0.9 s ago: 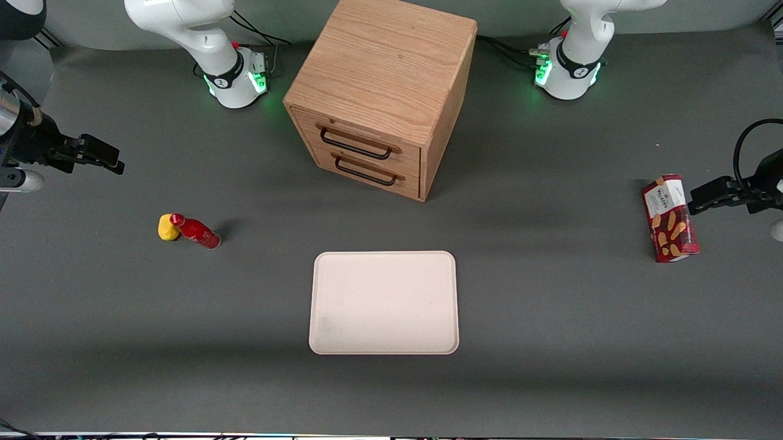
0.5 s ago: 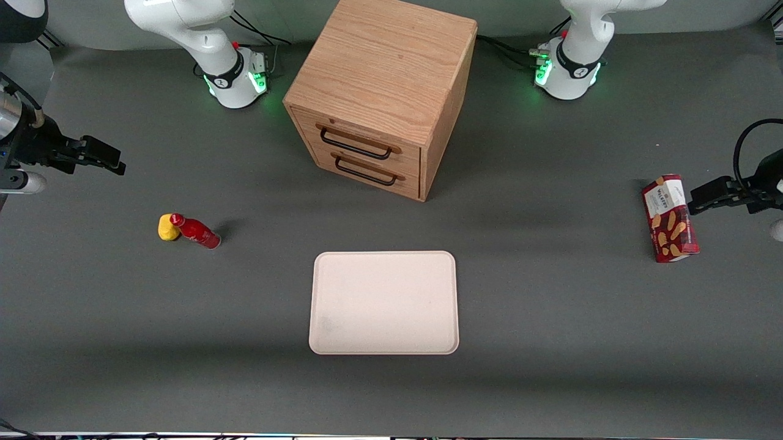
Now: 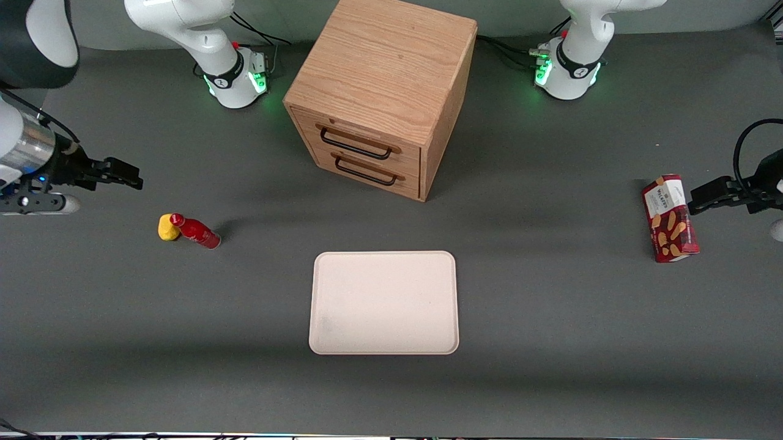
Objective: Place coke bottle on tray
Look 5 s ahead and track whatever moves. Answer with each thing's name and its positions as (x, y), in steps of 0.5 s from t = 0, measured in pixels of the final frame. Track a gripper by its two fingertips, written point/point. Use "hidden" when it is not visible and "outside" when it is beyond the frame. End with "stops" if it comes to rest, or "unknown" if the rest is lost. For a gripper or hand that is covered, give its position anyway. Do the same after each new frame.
red coke bottle: (198, 232) (198, 232) (198, 232) (198, 232) (198, 232) (197, 234) (183, 235) (158, 234) (160, 241) (234, 279) (288, 306)
gripper: (97, 186)/(140, 185) (141, 208)/(178, 205) (165, 223)/(199, 221) (173, 223)/(205, 221) (177, 224)/(197, 222) (179, 225)/(193, 223) (161, 228)/(176, 227) (127, 224)/(144, 221) (124, 227)/(143, 222) (199, 270)/(218, 264) (276, 306)/(293, 300)

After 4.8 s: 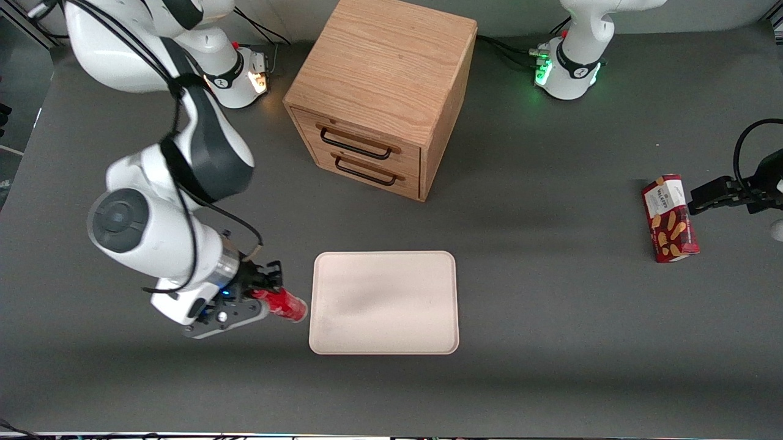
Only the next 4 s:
red coke bottle: (280, 303) (300, 310) (319, 318) (324, 323) stops
gripper: (256, 294)/(274, 288) (300, 314)/(315, 308) (308, 313)/(323, 308) (309, 315)/(324, 310) (294, 323)/(331, 312) (285, 317)/(324, 310) (203, 266)/(245, 270) (114, 194)/(155, 200) (91, 161)/(134, 164)

